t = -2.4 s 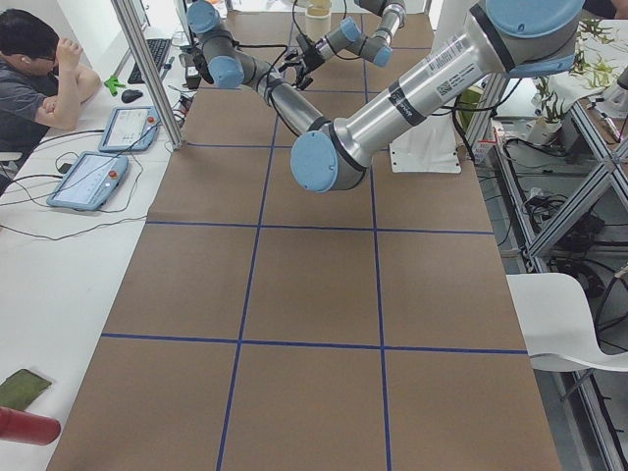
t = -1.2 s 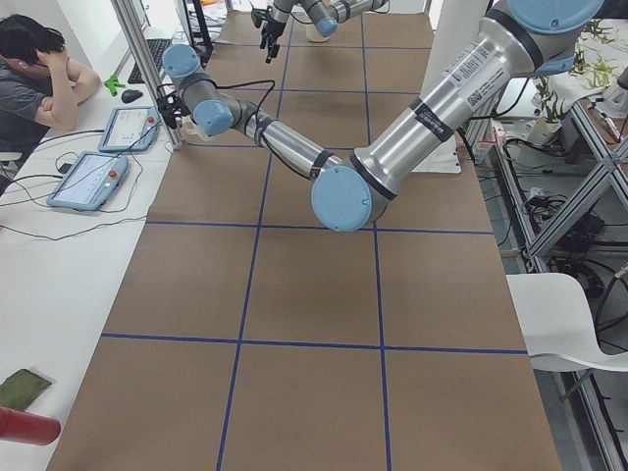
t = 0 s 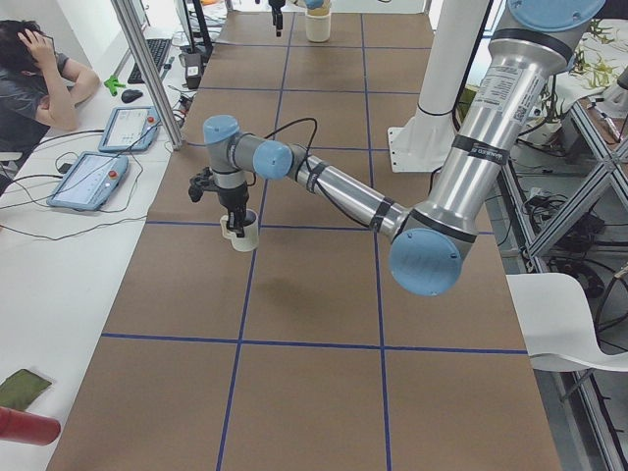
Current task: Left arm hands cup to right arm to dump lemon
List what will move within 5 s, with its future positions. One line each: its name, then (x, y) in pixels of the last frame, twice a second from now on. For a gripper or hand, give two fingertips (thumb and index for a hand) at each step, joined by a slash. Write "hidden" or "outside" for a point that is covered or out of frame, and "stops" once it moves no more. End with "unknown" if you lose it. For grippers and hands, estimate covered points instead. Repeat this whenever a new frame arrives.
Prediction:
white mug with handle: (243, 231) (265, 244) (281, 255) (285, 259) (290, 263) stops
person's hand: (27, 50)/(19, 34) (32, 50)/(23, 34) (35, 50)/(26, 34) (37, 50)/(29, 34) stops
robot's left gripper: (241, 237)/(242, 236) (276, 256)/(276, 255) (280, 265)/(280, 264) (288, 268)/(288, 267) (296, 272)/(295, 264) (299, 264)/(297, 238) (276, 272)/(278, 243) (264, 306)/(267, 274) (264, 324)/(268, 290) (263, 325)/(267, 292) (264, 330)/(271, 298)
robot's right gripper: (277, 36)/(274, 26) (286, 27)/(283, 19) (290, 23)/(288, 17) (290, 20)/(289, 15) (291, 19)/(290, 13) (297, 12)/(296, 6) (309, 6)/outside (315, 4)/outside (316, 4)/outside (318, 4)/outside (320, 3)/outside

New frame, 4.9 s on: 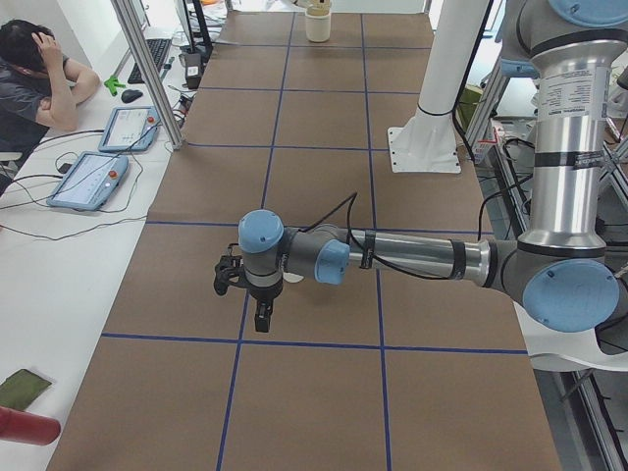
robot's left gripper: (265, 327)/(270, 295) (262, 332)/(271, 299) (257, 327)/(266, 295) (255, 326)/(264, 293) (255, 325)/(264, 293) (256, 328)/(265, 295) (256, 328)/(265, 295) (256, 327)/(265, 294) (261, 331)/(269, 299) (261, 337)/(268, 303) (261, 340)/(268, 305)
robot's right gripper: (320, 3)/outside (322, 3)/outside (325, 3)/outside (327, 2)/outside (323, 3)/outside (318, 5)/outside (307, 4)/outside stops

